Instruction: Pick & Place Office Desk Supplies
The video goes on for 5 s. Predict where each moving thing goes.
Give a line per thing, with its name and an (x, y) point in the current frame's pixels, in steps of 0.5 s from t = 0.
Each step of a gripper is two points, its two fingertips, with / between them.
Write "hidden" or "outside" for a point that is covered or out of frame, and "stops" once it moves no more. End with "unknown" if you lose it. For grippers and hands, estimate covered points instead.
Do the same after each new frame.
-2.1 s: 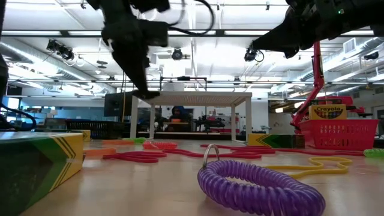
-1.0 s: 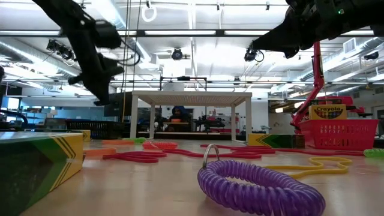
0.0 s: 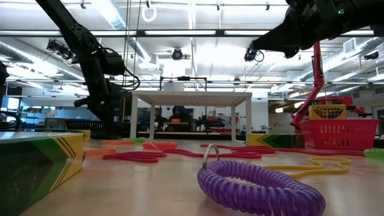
red rubber band: (253, 151) (253, 151) (253, 151) (253, 151) (253, 151) (253, 151) (253, 151) (253, 151) (253, 151) (254, 149) (236, 130)
robot's left gripper: (106, 124)/(111, 123) (109, 108)/(111, 108) (123, 80)/(123, 80) (127, 55)/(127, 55) (129, 57)/(128, 57) (136, 71)/(136, 71) (143, 62)/(143, 61) (156, 69)/(156, 68) (161, 74)/(161, 74) stops
robot's right gripper: (253, 44)/(253, 45) (253, 44)/(253, 45) (253, 44)/(253, 45) (253, 44)/(253, 45) (250, 31)/(250, 32) (242, 17)/(241, 18) (238, 62)/(238, 63) (273, 125)/(270, 124) (273, 138)/(266, 136) (273, 152)/(270, 150) (262, 127)/(262, 127)

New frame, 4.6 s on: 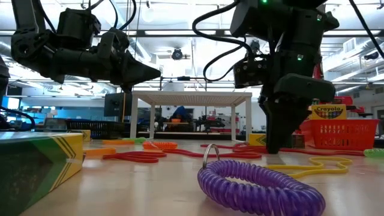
red rubber band: (254, 149) (231, 125) (209, 102) (199, 92) (192, 86) (173, 77) (144, 65) (116, 53) hidden hidden hidden
robot's left gripper: (160, 74)/(160, 73) (162, 74)/(162, 72) (176, 77)/(175, 73) (190, 82)/(191, 75) (197, 85)/(198, 83) (195, 87)/(195, 87) (178, 86)/(178, 86) (123, 60)/(123, 60) (18, 28)/(18, 28) outside outside
robot's right gripper: (271, 152)/(270, 150) (257, 115)/(257, 115) (221, 91)/(221, 91) (204, 76)/(204, 76) (200, 72)/(200, 72) (199, 69)/(201, 70) (228, 59)/(231, 59) (218, 59)/(219, 59) (218, 49)/(218, 49) stops

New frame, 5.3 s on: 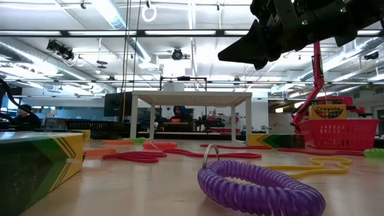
green coil keychain: (376, 153) (376, 153) (376, 153) (376, 153) (376, 153) (376, 153) (376, 153) (376, 153) (376, 153) (370, 150) (285, 106)
robot's left gripper: outside outside outside (112, 64)/(111, 63) (148, 37)/(148, 36) (155, 51)/(155, 50) (158, 55)/(157, 54) (158, 56)/(158, 55) (158, 56)/(158, 55) (158, 57)/(158, 56) (158, 63)/(158, 63)
robot's right gripper: (220, 56)/(220, 56) (220, 56)/(220, 56) (220, 56)/(220, 56) (220, 57)/(220, 57) (219, 53)/(219, 55) (254, 74)/(254, 74) (329, 100)/(329, 101) outside/(377, 126) outside/(378, 146) (381, 155)/(379, 154) (285, 96)/(285, 96)

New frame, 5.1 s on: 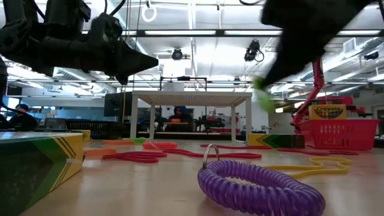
green coil keychain: (264, 95) (242, 77) (220, 59) (199, 41) (190, 49) (154, 52) (114, 74) (100, 105) hidden hidden hidden
robot's left gripper: (158, 61)/(158, 61) (189, 52)/(186, 42) (209, 39)/(202, 26) (204, 41)/(203, 39) (200, 47)/(199, 46) (157, 45)/(158, 44) (109, 79)/(110, 79) (102, 110)/(103, 110) (97, 122)/(101, 122) (113, 100)/(115, 100) (134, 77)/(134, 77)
robot's right gripper: (258, 86)/(258, 87) (209, 32)/(209, 33) (211, 31)/(210, 31) (210, 28)/(208, 32) (232, 37)/(225, 49) (233, 55)/(231, 56) (228, 45)/(228, 46) (227, 41)/(226, 42) (227, 43)/(227, 43) (226, 41)/(226, 41) (226, 39)/(226, 40)

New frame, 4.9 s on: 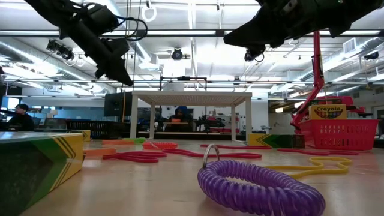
red rubber band: (212, 154) (212, 154) (212, 154) (212, 154) (212, 154) (212, 154) (212, 154) (212, 154) (217, 145) (221, 135) (211, 119)
robot's left gripper: (132, 83)/(132, 83) (137, 46)/(137, 46) (130, 39)/(129, 38) (156, 50)/(155, 50) (177, 54)/(177, 54) (180, 56)/(179, 56) (180, 57)/(179, 57) (180, 59)/(180, 59) (180, 58)/(180, 58) (183, 70)/(183, 70) (192, 78)/(191, 69)
robot's right gripper: (226, 39)/(225, 40) (227, 44)/(227, 46) (227, 53)/(227, 54) (252, 74)/(252, 75) (313, 93)/(305, 100) (328, 128)/(306, 127) (264, 138)/(255, 137) (254, 154)/(248, 150) (251, 158)/(248, 155) (249, 113)/(249, 112) (222, 78)/(222, 78)

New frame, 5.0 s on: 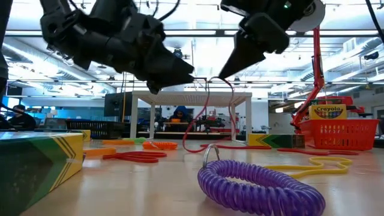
red rubber band: (211, 118) (208, 111) (204, 106) (167, 85) hidden hidden hidden hidden hidden hidden hidden
robot's left gripper: (194, 80)/(194, 71) (209, 82)/(211, 73) (206, 78)/(206, 78) (171, 59)/(171, 58) (95, 16)/(95, 15) outside outside outside outside outside (44, 34)/(43, 33)
robot's right gripper: (221, 77)/(221, 77) (213, 68)/(213, 68) (209, 62)/(210, 61) (228, 44)/(229, 43) (221, 59)/(221, 59) (221, 59)/(221, 59) (221, 58)/(221, 58) (221, 58)/(221, 58) (221, 58)/(221, 58) (221, 58)/(221, 58) (218, 52)/(218, 52)

